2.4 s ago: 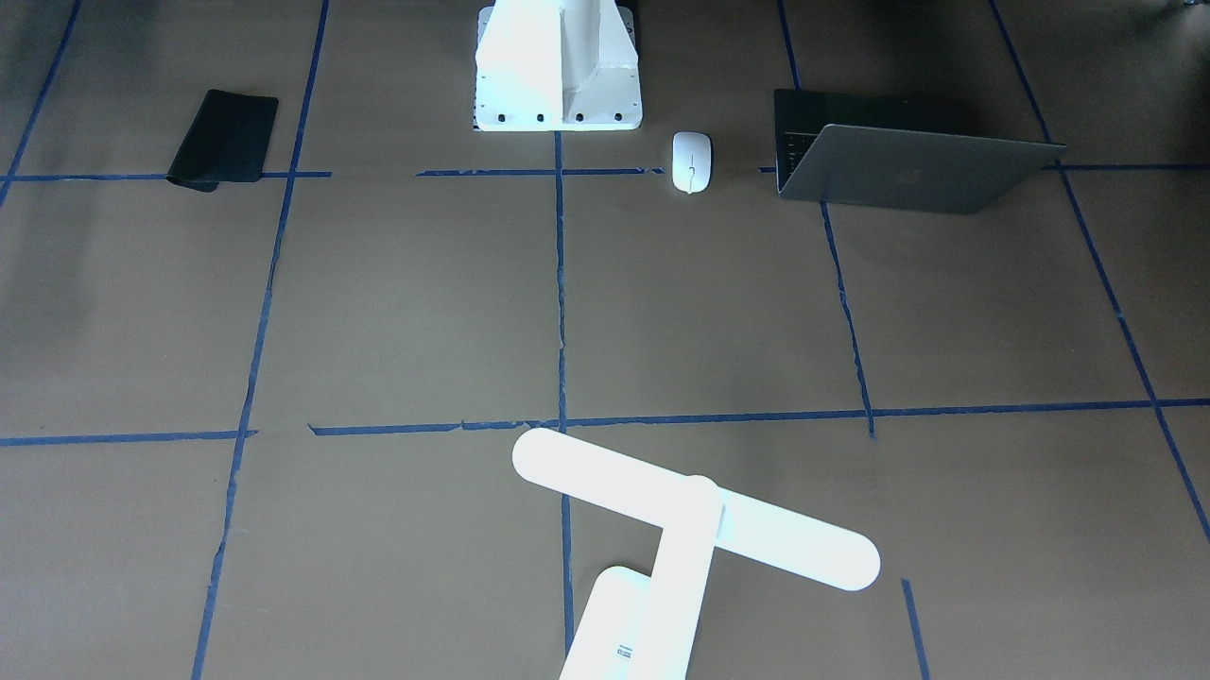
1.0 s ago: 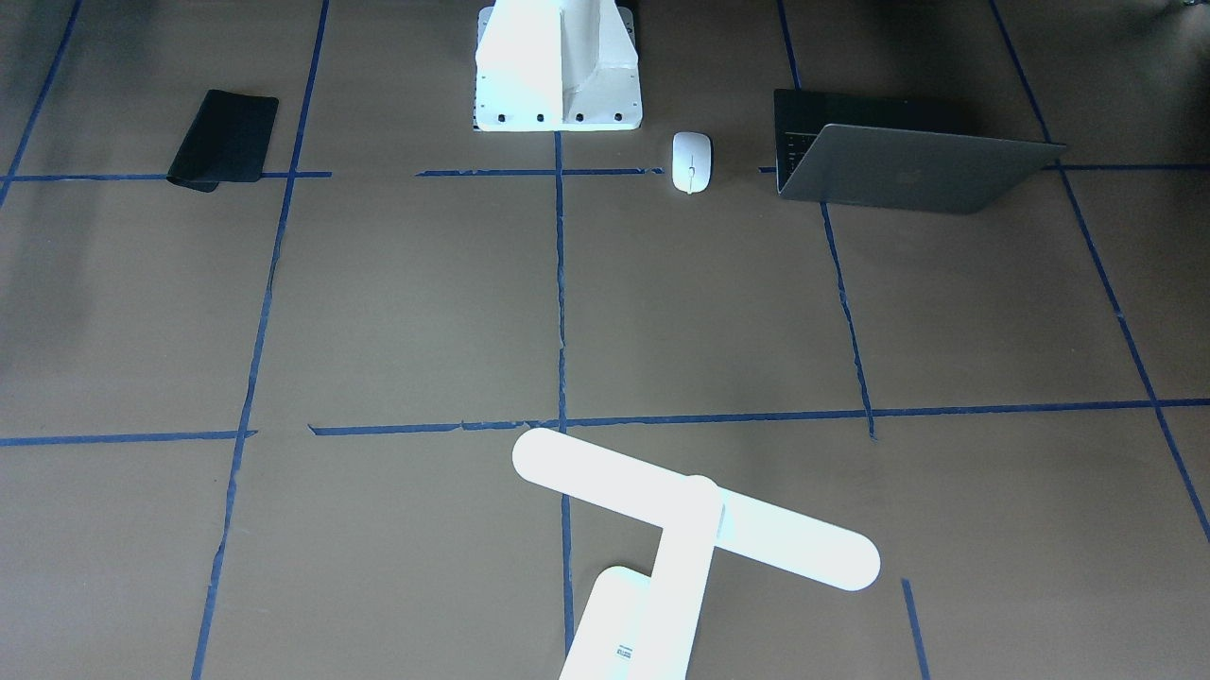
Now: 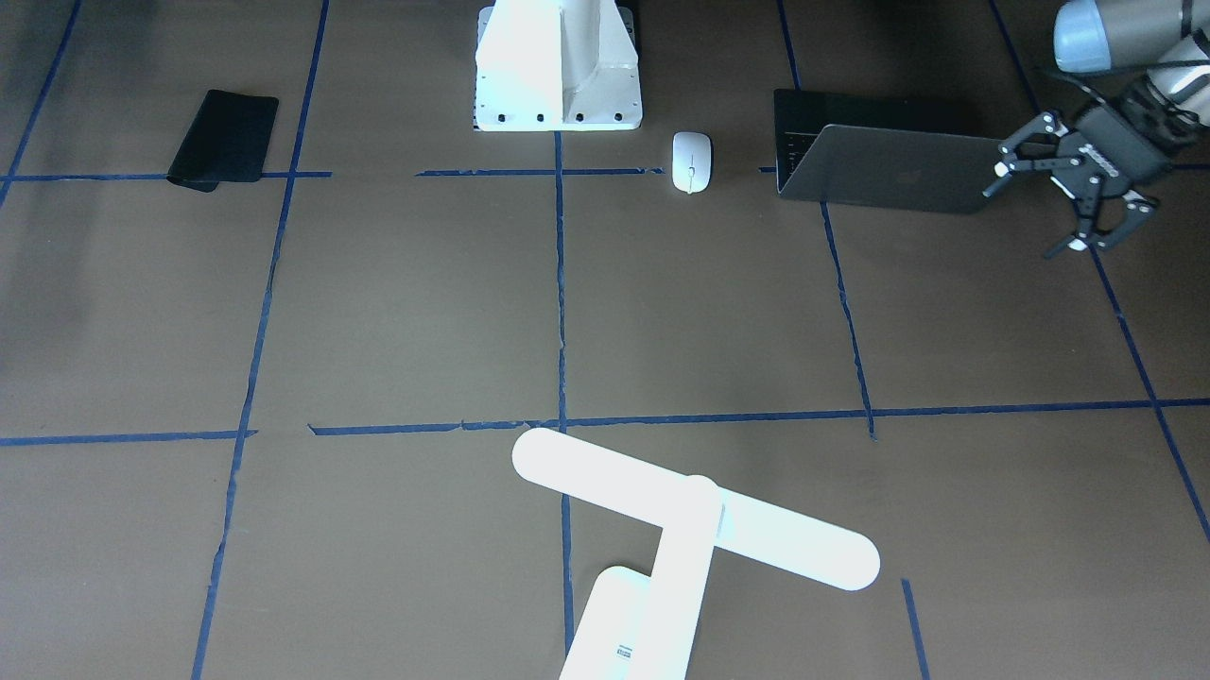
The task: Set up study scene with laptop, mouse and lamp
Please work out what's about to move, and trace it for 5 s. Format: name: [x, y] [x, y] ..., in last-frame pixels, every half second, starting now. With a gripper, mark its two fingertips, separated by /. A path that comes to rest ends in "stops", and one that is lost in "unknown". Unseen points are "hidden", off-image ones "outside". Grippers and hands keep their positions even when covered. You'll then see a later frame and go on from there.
grey laptop: [902, 155] [902, 155] [902, 155] [896, 153] [891, 151] [883, 164] [871, 219] [859, 274] [767, 350] [724, 380] [706, 392]
robot's left gripper: [1045, 255]/[988, 200] [947, 188]/[908, 126] [948, 157]/[922, 97] [940, 170]/[921, 111] [928, 155]/[924, 146] [917, 141]/[916, 137] [919, 167]/[918, 163] [903, 257]/[902, 253] [834, 374]/[832, 369] [754, 434]/[752, 428] [739, 448]/[737, 441]

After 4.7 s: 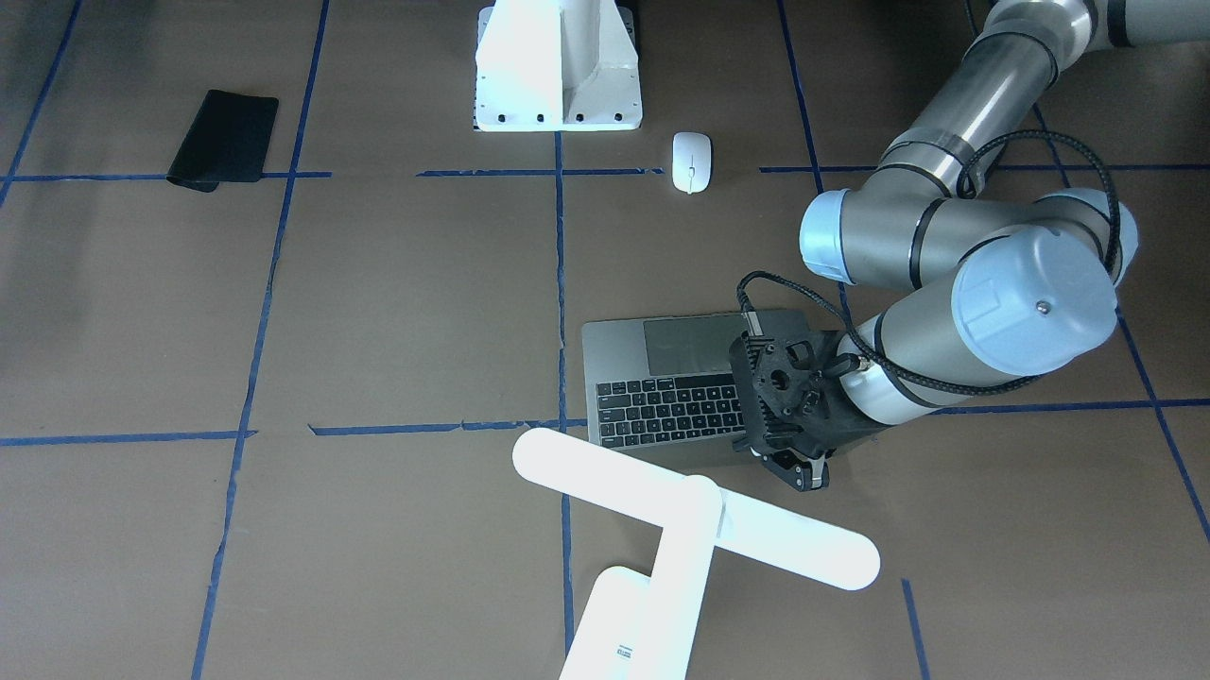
robot's left gripper: [741, 444]/[740, 439] [747, 470]/[734, 419] [810, 453]/[782, 372] [946, 368]/[893, 291] [1066, 289]/[991, 237] [1111, 225]/[1029, 207] [1108, 215]/[1030, 205] [1134, 221]/[1056, 208] [1144, 222]/[1066, 207] stops
robot's right gripper: outside outside outside outside outside outside [58, 163]/outside [117, 143]/[59, 145] [168, 152]/[112, 151] [198, 152]/[150, 151] [195, 158]/[167, 158]

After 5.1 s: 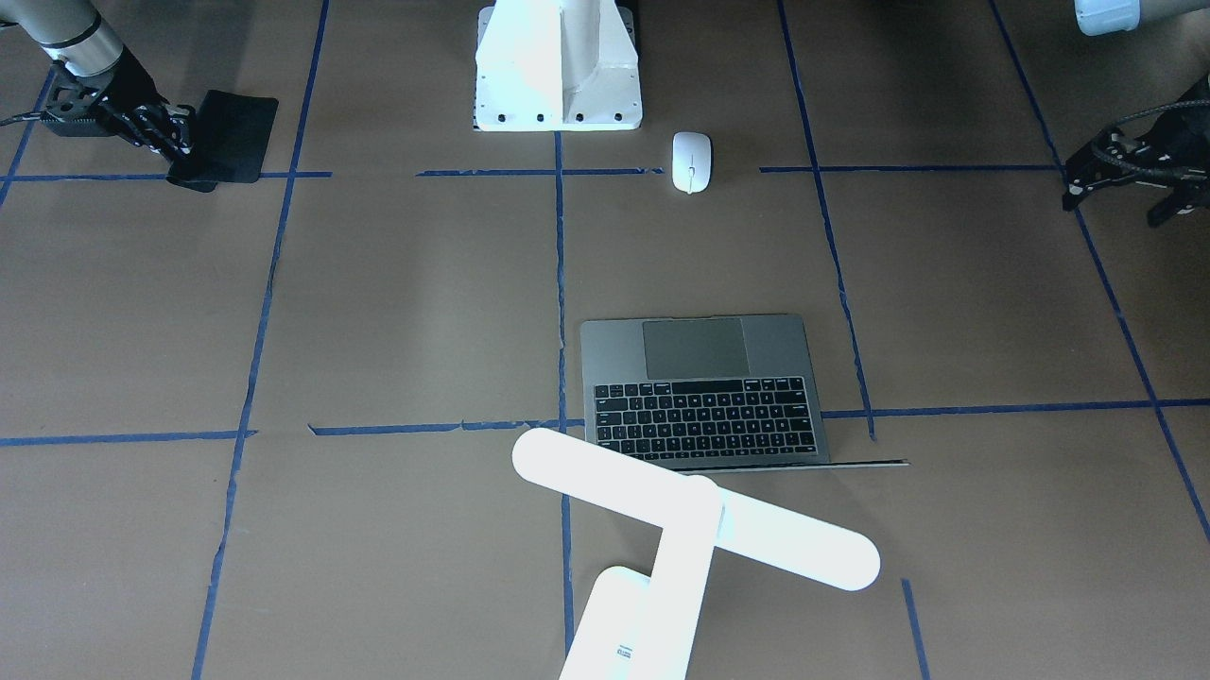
black mouse pad: [223, 138] [280, 177] [336, 216] [393, 267] [449, 346] [505, 425] stops
robot's left gripper: [1144, 220]/[1066, 205] [1144, 218]/[1066, 204] [1136, 216]/[1060, 201] [1134, 215]/[1058, 199] [1134, 214]/[1058, 198] [1132, 214]/[1056, 197] [1124, 215]/[1047, 196] [1064, 221]/[989, 201] [914, 227]/[846, 213] [795, 190]/[734, 178] [733, 150]/[678, 139]
robot's right gripper: [194, 159]/[170, 159] [205, 154]/[204, 154] [269, 186]/[268, 186] [366, 295]/[365, 295] [442, 413]/[441, 413] [476, 447]/[473, 447] [484, 444]/[453, 444] [379, 442]/[306, 448] [180, 396]/[95, 412] outside outside

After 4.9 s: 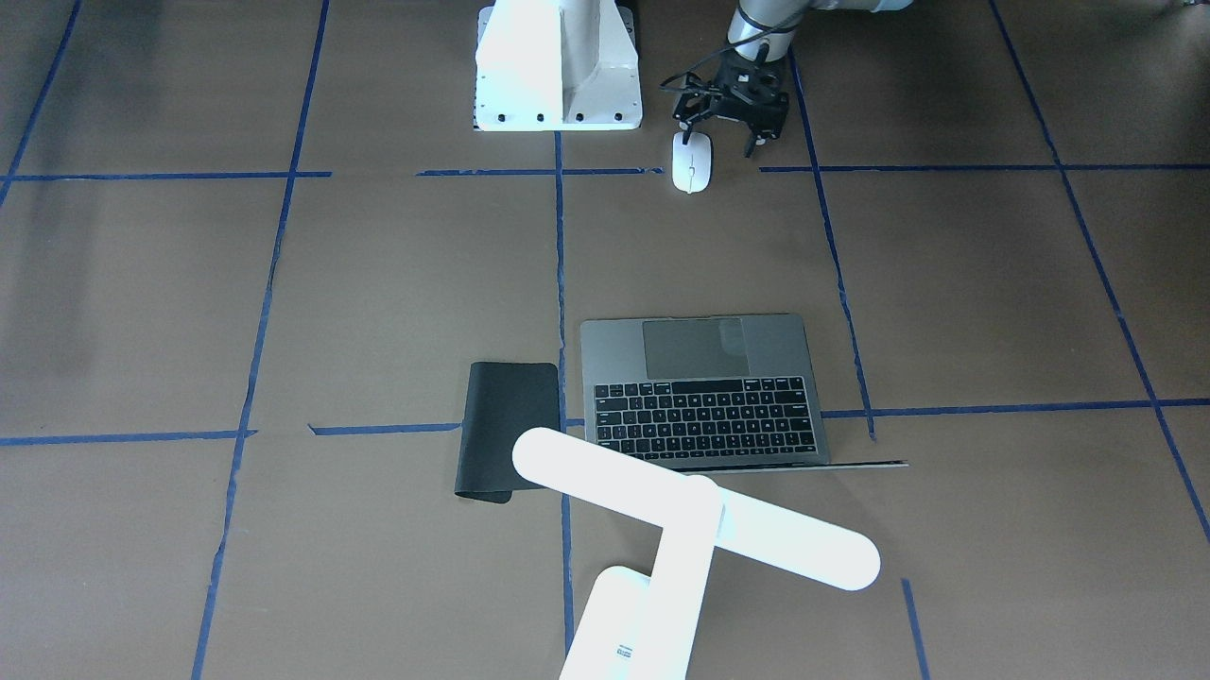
white computer mouse: [692, 162] [692, 162] [692, 162] [691, 163] [688, 164] [631, 244] [571, 328] [536, 379] [519, 407] [501, 435] [499, 438]
robot's left gripper: [742, 156]/[685, 145] [716, 150]/[663, 140] [713, 153]/[664, 144] [711, 157]/[668, 149] [702, 160]/[667, 153] [652, 206]/[613, 198] [590, 310]/[547, 303] [537, 399]/[492, 396] [524, 417]/[470, 414] [515, 392]/[443, 385] [604, 314]/[534, 305]

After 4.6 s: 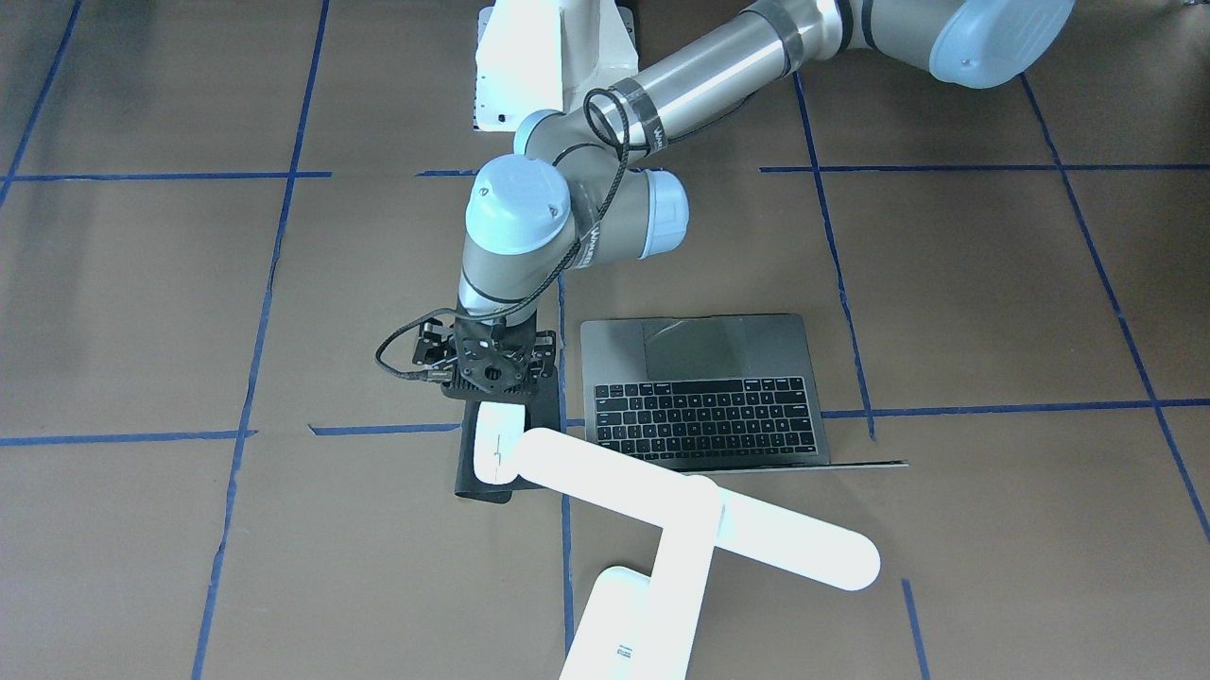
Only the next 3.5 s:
robot's left gripper: [517, 386]/[445, 379] [621, 302]/[551, 293] [828, 248]/[755, 232] [1099, 223]/[1019, 203] outside/[1165, 175] outside/[1207, 155] outside outside

